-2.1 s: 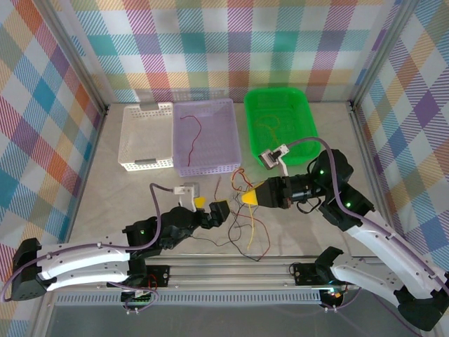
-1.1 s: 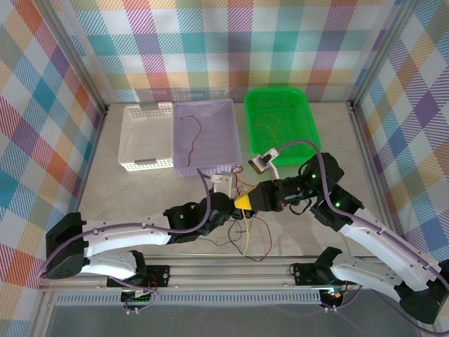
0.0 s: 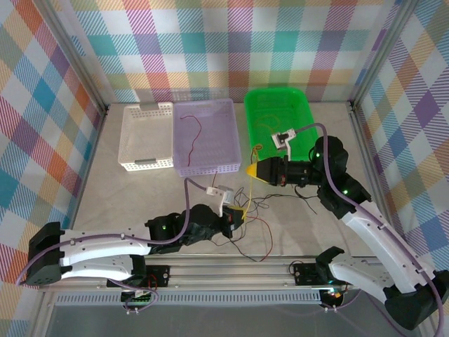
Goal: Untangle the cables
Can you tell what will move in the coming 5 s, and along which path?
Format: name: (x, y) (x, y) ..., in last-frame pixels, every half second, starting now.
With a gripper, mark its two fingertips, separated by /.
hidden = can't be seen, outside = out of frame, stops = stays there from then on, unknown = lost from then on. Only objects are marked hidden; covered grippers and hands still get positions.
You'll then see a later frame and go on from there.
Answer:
yellow cable: (251, 181) (250, 188) (245, 194) (234, 178) (224, 201) (219, 203) (217, 202) (218, 199) (223, 194) (225, 191) (218, 191)
red cable: (257, 161) (258, 173) (253, 178) (252, 180) (234, 197) (227, 202) (221, 202) (223, 197) (237, 186) (241, 183) (232, 186)
robot's left gripper: (245, 211)/(245, 211) (233, 210)/(243, 218) (249, 209)/(260, 219) (232, 207)/(232, 207) (210, 205)/(210, 205) (202, 205)/(202, 205) (197, 203)/(197, 203) (197, 203)/(197, 203) (174, 204)/(174, 204) (173, 210)/(173, 210) (180, 209)/(180, 209)
robot's right gripper: (246, 171)/(246, 171) (247, 178)/(247, 178) (240, 184)/(240, 184) (239, 185)/(240, 186) (243, 185)/(248, 187) (236, 201)/(244, 199) (227, 219)/(236, 214) (226, 213)/(233, 209) (242, 199)/(242, 199) (266, 191)/(266, 191) (263, 189)/(273, 192)

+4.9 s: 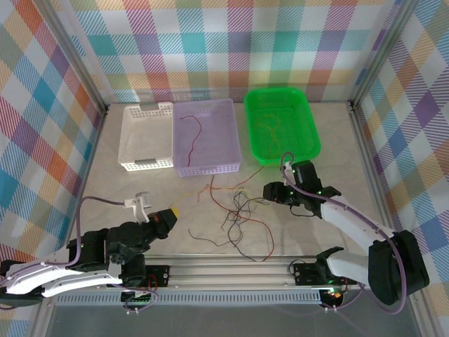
red cable: (235, 184) (219, 194) (217, 194) (217, 194) (220, 193) (219, 193) (221, 194) (224, 194) (224, 193) (224, 193) (231, 190)
robot's left gripper: (177, 209)/(177, 209) (187, 208)/(187, 208) (186, 207)/(186, 207) (186, 207)/(186, 207) (183, 208)/(183, 208) (180, 209)/(181, 209) (185, 208)/(185, 208) (187, 207)/(187, 207) (186, 205)/(187, 205) stops
robot's right gripper: (264, 192)/(272, 194) (251, 195)/(261, 198) (249, 196)/(260, 195) (245, 195)/(255, 191) (249, 189)/(249, 189) (236, 189)/(243, 186) (197, 225)/(204, 212) (186, 226)/(194, 210) (184, 213)/(194, 199) (184, 205)/(191, 196) (196, 195)/(196, 195)

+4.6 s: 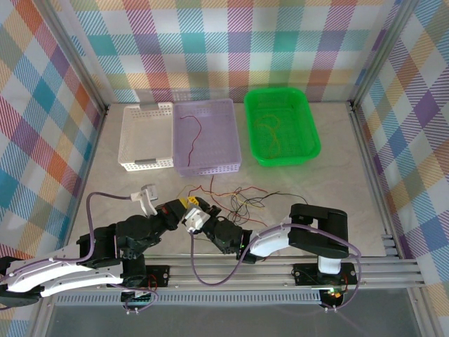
yellow cable: (217, 194) (213, 191) (209, 188) (205, 185) (193, 178) (135, 173) (144, 167) (161, 169) (173, 171) (188, 172) (204, 172)
red cable: (224, 193) (233, 188) (243, 184) (253, 179) (278, 171) (314, 171) (266, 155) (225, 144) (207, 145) stops
black cable: (242, 205) (241, 208) (240, 210) (240, 213) (243, 215) stops
black cable: (248, 213) (243, 217) (239, 222) (235, 225) (245, 227) stops
robot's left gripper: (186, 200)/(186, 200) (186, 204)/(186, 204) (171, 205)/(171, 205) (146, 198)/(146, 198) (123, 190)/(123, 190) (105, 185)/(105, 185) (129, 185)/(129, 185) (151, 188)/(151, 188) (165, 187)/(165, 187) (178, 182)/(178, 182) (194, 183)/(194, 183)
robot's right gripper: (186, 201)/(190, 196) (204, 191)/(204, 191) (274, 164)/(274, 164) (309, 161)/(309, 161) (329, 159)/(329, 159) (352, 153)/(352, 153) (284, 129)/(284, 129) (233, 109)/(233, 109) (210, 115)/(210, 115) (211, 120)/(211, 120) (221, 121)/(223, 121)

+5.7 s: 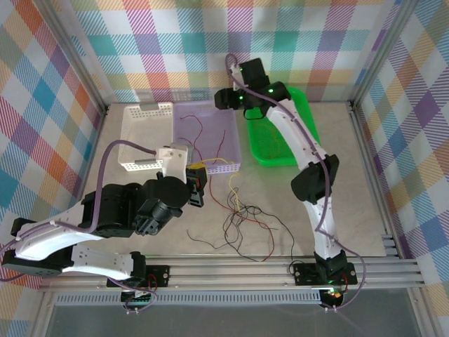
yellow cable: (226, 171) (262, 142) (291, 127) (286, 100) (285, 105) (283, 110) (282, 115) stops
black cable: (243, 215) (243, 215) (243, 215) (243, 215) (243, 215) (243, 215) (243, 215) (243, 215) (243, 215) (243, 215) (239, 206)
robot's left gripper: (203, 167)/(203, 167) (241, 135)/(242, 135) (264, 72)/(264, 72) (277, 72)/(277, 72) (285, 107)/(285, 107) (273, 128)/(274, 128) (264, 132)/(274, 135) (259, 115)/(278, 119) (209, 140)/(234, 142) (167, 199)/(191, 196) (160, 214)/(183, 209)
robot's right gripper: (219, 101)/(232, 100) (278, 97)/(304, 100) (328, 151)/(355, 156) (335, 182)/(361, 185) (326, 202)/(351, 202) (324, 204)/(350, 203) (324, 204)/(349, 203) (319, 200)/(344, 200) (279, 196)/(301, 197) (242, 210)/(261, 204) (240, 203)/(240, 203)

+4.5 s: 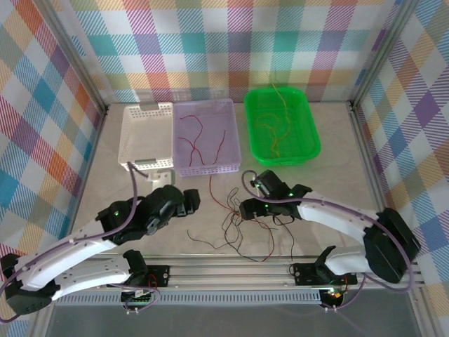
red cable: (246, 220) (247, 216) (245, 213) (238, 210) (232, 209) (227, 211) (224, 211) stops
black cable: (243, 215) (239, 206) (231, 194) (217, 176) (208, 171) (198, 178) (181, 178) (165, 178) (145, 159) (141, 152) (146, 149)
robot's left gripper: (170, 196)/(194, 193) (160, 213)/(183, 208) (175, 213)/(198, 209) (191, 202)/(208, 197) (201, 195)/(214, 194) (203, 189)/(210, 189) (207, 190)/(209, 190) (185, 181)/(185, 181) (143, 150)/(143, 150) (131, 131)/(131, 131) (136, 125)/(136, 125)
robot's right gripper: (244, 211)/(264, 205) (240, 204)/(241, 204) (232, 164)/(232, 164) (226, 148)/(226, 148) (212, 168)/(212, 168) (210, 174)/(210, 174) (209, 174)/(209, 174) (212, 182)/(219, 177) (231, 197)/(244, 189) (246, 223)/(259, 217) (252, 235)/(264, 231)

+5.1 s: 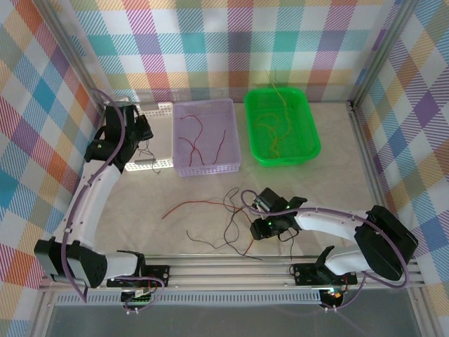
red cable: (221, 211) (221, 211) (221, 211) (221, 211) (222, 211) (224, 202) (229, 182) (221, 151) (208, 115) (206, 123) (204, 137)
robot's left gripper: (138, 124)/(138, 124) (135, 114)/(135, 114) (144, 125)/(144, 125) (144, 128)/(144, 128) (140, 122)/(140, 122) (128, 101)/(128, 101) (132, 124)/(139, 122) (128, 125)/(144, 116) (128, 161)/(144, 147) (130, 185)/(144, 169) (134, 193)/(147, 176)
robot's right gripper: (254, 235)/(263, 232) (255, 231)/(255, 231) (248, 223)/(256, 220) (248, 234)/(258, 230) (251, 234)/(256, 232) (255, 230)/(255, 230) (255, 201)/(255, 201) (247, 160)/(247, 160) (233, 111)/(233, 111) (217, 111)/(217, 111) (214, 129)/(214, 129)

